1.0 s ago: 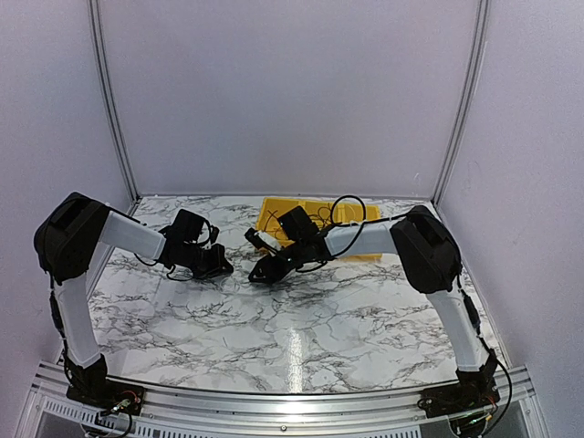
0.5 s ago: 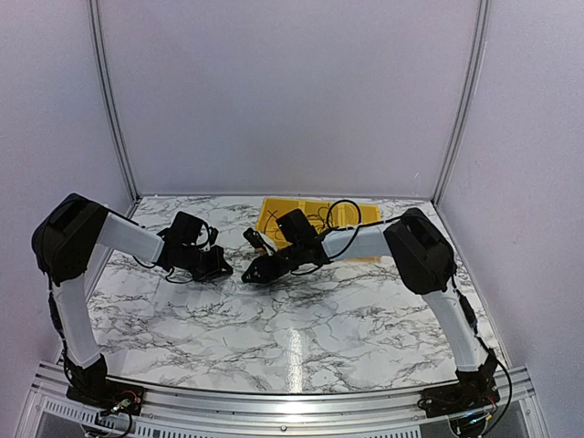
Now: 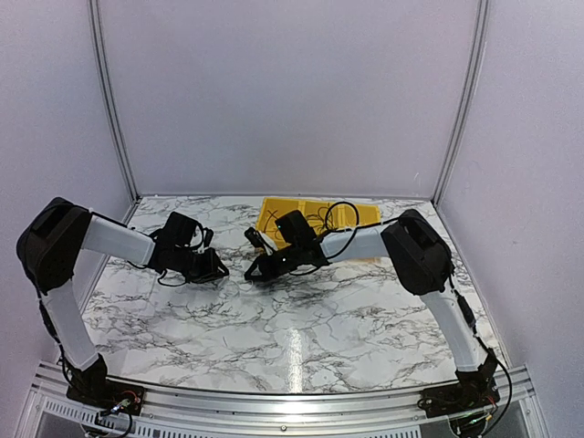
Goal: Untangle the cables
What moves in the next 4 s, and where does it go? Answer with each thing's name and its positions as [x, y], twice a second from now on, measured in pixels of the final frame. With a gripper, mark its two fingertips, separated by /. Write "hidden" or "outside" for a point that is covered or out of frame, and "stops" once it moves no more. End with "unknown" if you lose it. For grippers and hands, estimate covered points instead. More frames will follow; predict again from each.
thin white cable: [233, 283] [232, 279] [231, 260] [255, 171] [308, 176] [350, 207] [357, 227] [357, 234] [360, 234]
robot's left gripper: [223, 275]/[228, 273] [225, 276]/[232, 273] [234, 268]/[238, 266] [235, 267]/[236, 266] [231, 269]/[235, 267] [226, 268]/[230, 266] [220, 267]/[225, 265] [216, 268]/[222, 265] [214, 242]/[231, 237]
robot's right gripper: [247, 277]/[247, 277] [245, 269]/[245, 269] [241, 245]/[241, 245] [274, 134]/[274, 134] [326, 157]/[326, 156] [371, 181]/[371, 181] [370, 212]/[370, 212] [364, 220]/[368, 218] [375, 195]/[392, 185]

